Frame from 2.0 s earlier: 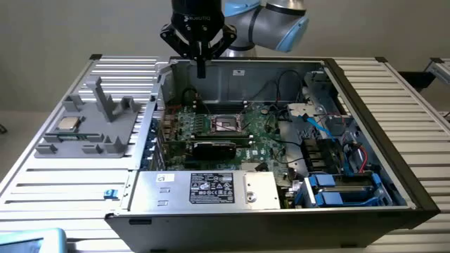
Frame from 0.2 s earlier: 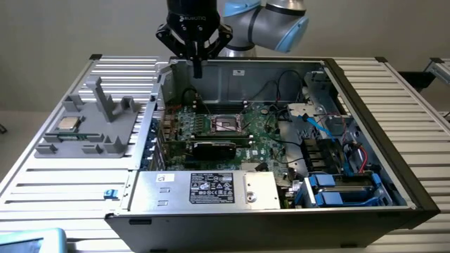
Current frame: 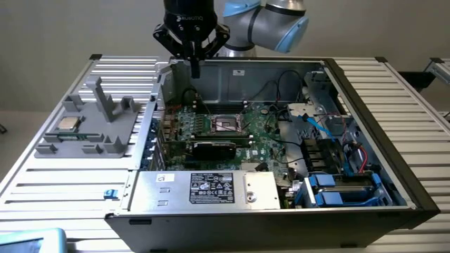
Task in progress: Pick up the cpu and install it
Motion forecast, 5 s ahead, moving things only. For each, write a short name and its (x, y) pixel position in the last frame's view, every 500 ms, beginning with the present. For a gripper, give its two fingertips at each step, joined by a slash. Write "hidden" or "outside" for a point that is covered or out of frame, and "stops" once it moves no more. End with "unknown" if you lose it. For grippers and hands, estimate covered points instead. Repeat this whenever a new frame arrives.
gripper: (197, 76)/(196, 76) (190, 76)/(189, 76) (180, 76)/(179, 76) (171, 76)/(170, 76) (162, 76)/(161, 76) (154, 76)/(154, 76) (146, 76)/(146, 76) (139, 76)/(138, 76) (133, 76)/(132, 76) (129, 76)/(128, 76) (123, 76)/(123, 76)

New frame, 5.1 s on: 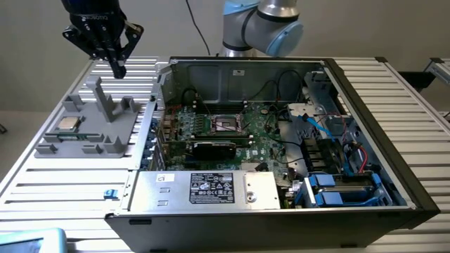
gripper: (123, 76)/(122, 76) (116, 76)/(115, 76) (105, 76)/(104, 76) (95, 76)/(94, 76) (88, 76)/(87, 76) (77, 76)/(77, 76) (68, 75)/(67, 75) (68, 71)/(68, 71) (68, 68)/(67, 68) (60, 68)/(59, 68) (51, 67)/(51, 67)

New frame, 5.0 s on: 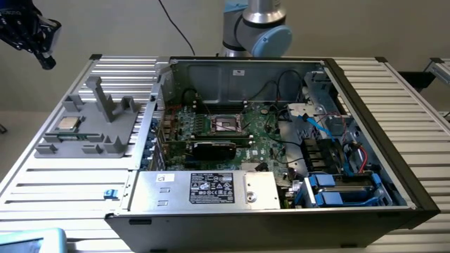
gripper: (51, 67)/(51, 67) (42, 66)/(42, 66) (38, 65)/(37, 65) (38, 64)/(38, 64) (39, 64)/(38, 64) (39, 64)/(38, 64) (39, 64)/(38, 64) (42, 64)/(35, 64) (46, 64)/(30, 63) (50, 64)/(26, 63) (52, 67)/(27, 66)

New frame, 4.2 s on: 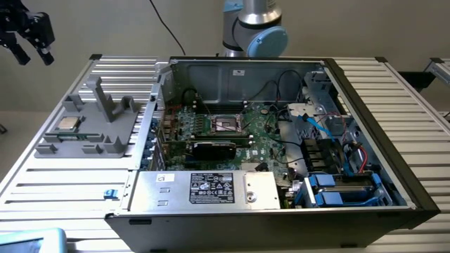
gripper: (48, 63)/(28, 63) (51, 65)/(26, 64) (52, 69)/(26, 68) (51, 71)/(25, 70) (51, 73)/(24, 73) (51, 75)/(24, 75) (51, 76)/(25, 76) (54, 79)/(27, 79) (56, 81)/(30, 81) (57, 84)/(31, 84) (57, 86)/(31, 86)

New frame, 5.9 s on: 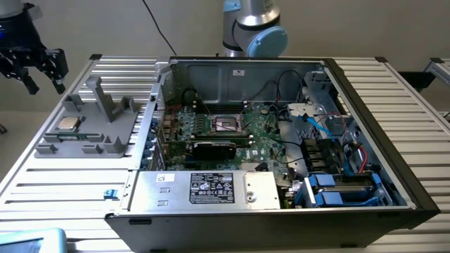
gripper: (61, 92)/(36, 92) (62, 96)/(37, 96) (63, 99)/(39, 99) (64, 104)/(39, 104) (66, 106)/(41, 107) (68, 109)/(43, 109) (71, 111)/(44, 112) (73, 114)/(46, 114) (74, 116)/(48, 117) (77, 118)/(51, 118) (78, 119)/(53, 120)

